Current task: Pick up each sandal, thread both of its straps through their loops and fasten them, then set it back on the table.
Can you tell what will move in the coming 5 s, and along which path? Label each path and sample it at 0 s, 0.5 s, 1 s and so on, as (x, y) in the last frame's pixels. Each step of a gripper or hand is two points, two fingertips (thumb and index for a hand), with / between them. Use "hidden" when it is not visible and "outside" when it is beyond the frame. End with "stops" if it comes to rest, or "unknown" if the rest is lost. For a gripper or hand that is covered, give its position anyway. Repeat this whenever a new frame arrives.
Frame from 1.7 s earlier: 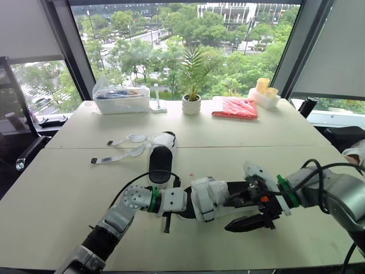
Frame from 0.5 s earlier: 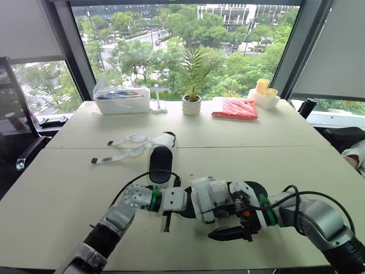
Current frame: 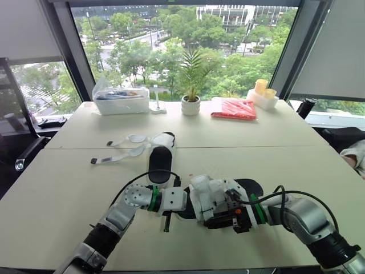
right gripper: (204, 223)/(205, 225) (218, 246)/(219, 249) (222, 236)/(224, 238) (208, 191)/(210, 194) (194, 179)/(196, 182) (194, 166)/(191, 176) (197, 149)/(190, 163) (195, 158)/(188, 169) (186, 172)/(184, 177) (182, 169)/(183, 172) (183, 170)/(184, 172)
hand on the left: (344, 158)/(343, 160) (348, 160)/(346, 162) (350, 160)/(348, 162) (348, 158)/(346, 161) (341, 156)/(339, 158) (338, 156)/(336, 158) (339, 155)/(337, 157) (339, 155)/(337, 157) (339, 155)/(337, 157) (338, 154)/(336, 156) (335, 152)/(333, 154)

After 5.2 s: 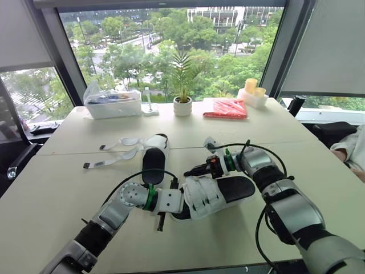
white and black sandal: (213, 198) (213, 199) (212, 199) (213, 200) (214, 201) (213, 199) (208, 197) (206, 196) (203, 194) (221, 172) (238, 151)
white and black sandal: (155, 160) (155, 161) (155, 161) (155, 162) (157, 162) (156, 161) (151, 160) (149, 158) (147, 156) stops
left gripper: (202, 204)/(202, 208) (202, 205)/(202, 209) (202, 206)/(202, 210) (202, 206)/(202, 210) (204, 206)/(204, 210) (202, 204)/(202, 208) (190, 200)/(190, 204) (168, 197)/(168, 200) (158, 188)/(159, 191) (156, 185)/(156, 188) (154, 182)/(154, 184)
right gripper: (184, 174)/(184, 175) (184, 169)/(183, 177) (185, 165)/(182, 178) (185, 163)/(182, 180) (190, 162)/(188, 180) (208, 147)/(204, 165) (228, 142)/(222, 163) (220, 183)/(216, 164) (198, 184)/(196, 182) (215, 159)/(213, 156) (232, 133)/(230, 129)
hand on the left: (333, 151)/(331, 154) (333, 152)/(332, 154) (334, 153)/(332, 155) (336, 153)/(334, 156) (338, 155)/(337, 157) (336, 153)/(335, 156) (330, 148)/(328, 151) (330, 144)/(328, 147) (328, 142)/(327, 144) (327, 142)/(325, 144) (326, 141)/(324, 143)
hand on the right: (351, 169)/(351, 172) (352, 169)/(351, 172) (352, 169)/(352, 172) (354, 170)/(353, 173) (357, 172)/(356, 175) (355, 171)/(354, 174) (347, 165)/(346, 168) (348, 162)/(347, 164) (346, 159)/(344, 162) (344, 158)/(343, 161) (342, 158)/(341, 161)

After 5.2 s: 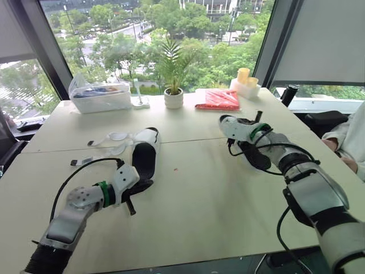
white and black sandal: (245, 143) (246, 152) (250, 154) (253, 155) stops
white and black sandal: (145, 155) (143, 155) (148, 155) (151, 154) (153, 153) (154, 153) (160, 154) (171, 173) (169, 193) (169, 189) (169, 184)
left gripper: (153, 181)/(153, 183) (151, 182)/(152, 184) (148, 176)/(149, 179) (156, 152)/(158, 158) (162, 136)/(163, 144) (163, 135)/(164, 141) (169, 135)/(169, 139) (186, 156)/(184, 159) (188, 181)/(185, 183) (188, 177)/(185, 179) (188, 170)/(185, 174)
right gripper: (238, 123)/(237, 119) (239, 131)/(240, 125) (237, 145)/(243, 131) (226, 156)/(223, 163) (220, 162)/(212, 182) (222, 161)/(213, 181) (228, 154)/(218, 174) (243, 137)/(229, 154) (242, 138)/(228, 155) (238, 141)/(225, 158) (236, 142)/(224, 160)
hand on the left: (325, 141)/(323, 143) (323, 140)/(321, 143) (329, 144)/(327, 146) (333, 146)/(331, 148) stops
hand on the right: (342, 158)/(340, 160) (339, 155)/(338, 158) (346, 161)/(344, 164) (350, 162)/(349, 165) (352, 164)/(352, 167) stops

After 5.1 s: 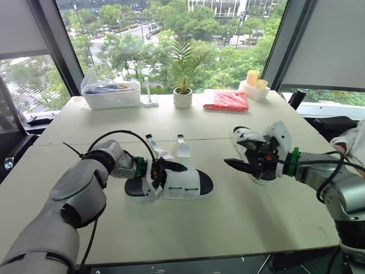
white and black sandal: (255, 155) (254, 155) (252, 154) (249, 154) (251, 154) (246, 152) (249, 153) (249, 154) (246, 153) stops
white and black sandal: (169, 183) (169, 183) (167, 183) (165, 183) (166, 183) (162, 183) (164, 183) (164, 183) (162, 183) stops
left gripper: (188, 169)/(185, 172) (155, 155)/(154, 171) (126, 137)/(132, 154) (107, 119)/(122, 118) (104, 113)/(119, 105) (142, 122)/(155, 121) (141, 146)/(146, 146) (150, 153)/(152, 154) (160, 151)/(162, 152) (166, 145)/(169, 146) (154, 141)/(158, 141)
right gripper: (236, 143)/(224, 160) (225, 150)/(214, 169) (217, 156)/(208, 177) (213, 159)/(205, 181) (209, 160)/(202, 179) (204, 169)/(201, 176) (190, 183)/(190, 186) (185, 185)/(185, 187) (182, 184)/(183, 188) stops
hand on the left: (335, 146)/(333, 148) (333, 146)/(331, 148) (330, 144)/(328, 147) (327, 143)/(325, 145) (329, 144)/(327, 146) (321, 140)/(320, 142) (326, 143)/(325, 145) (326, 143)/(324, 145) (322, 142)/(320, 144) (318, 140)/(317, 143) (318, 140)/(317, 143)
hand on the right: (352, 164)/(352, 167) (350, 164)/(350, 167) (347, 162)/(346, 165) (344, 160)/(343, 163) (346, 161)/(345, 164) (339, 157)/(338, 160) (344, 160)/(343, 163) (343, 160)/(342, 163) (339, 158)/(338, 161) (336, 157)/(335, 160) (336, 157)/(335, 160)

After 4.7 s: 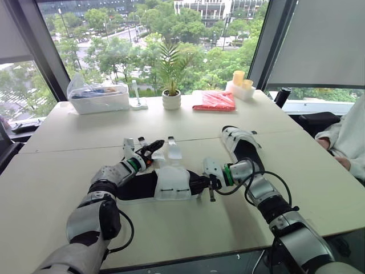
white and black sandal: (160, 183) (160, 183) (160, 183) (159, 188) (157, 192) (155, 197) (155, 197) (154, 192) (150, 189) stops
left gripper: (161, 140)/(165, 140) (149, 141)/(153, 141) (156, 121)/(159, 121) (149, 143)/(151, 151) (141, 165)/(143, 180) (134, 187)/(136, 210) (156, 190)/(157, 197) (161, 184)/(162, 188) (151, 188)/(152, 194) (143, 209)/(147, 225) (165, 211)/(172, 228)
right gripper: (180, 184)/(181, 188) (180, 184)/(181, 188) (180, 184)/(181, 188) (179, 185)/(180, 189) (178, 186)/(178, 189) (177, 187)/(177, 190) (176, 187)/(177, 190) (174, 188)/(174, 192) (170, 190)/(170, 194) stops

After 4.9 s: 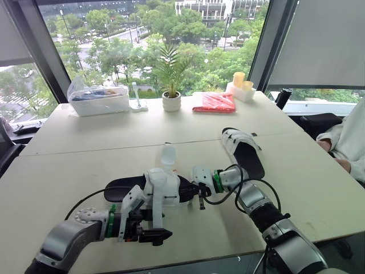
left gripper: (165, 215)/(173, 233) (164, 193)/(169, 204) (163, 171)/(166, 174) (165, 166)/(168, 165) (165, 169)/(167, 168) (162, 172)/(164, 172) (159, 175)/(161, 175) (157, 173)/(159, 172) (155, 171)/(157, 170) (156, 177)/(158, 177) (156, 185)/(158, 185)

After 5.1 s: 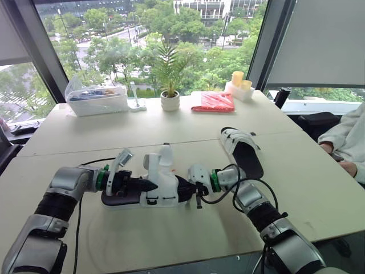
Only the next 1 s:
left gripper: (156, 187)/(158, 187) (152, 201)/(155, 213) (148, 215)/(152, 239)
hand on the left: (323, 146)/(321, 148) (321, 143)/(318, 145) (320, 141)/(316, 142)

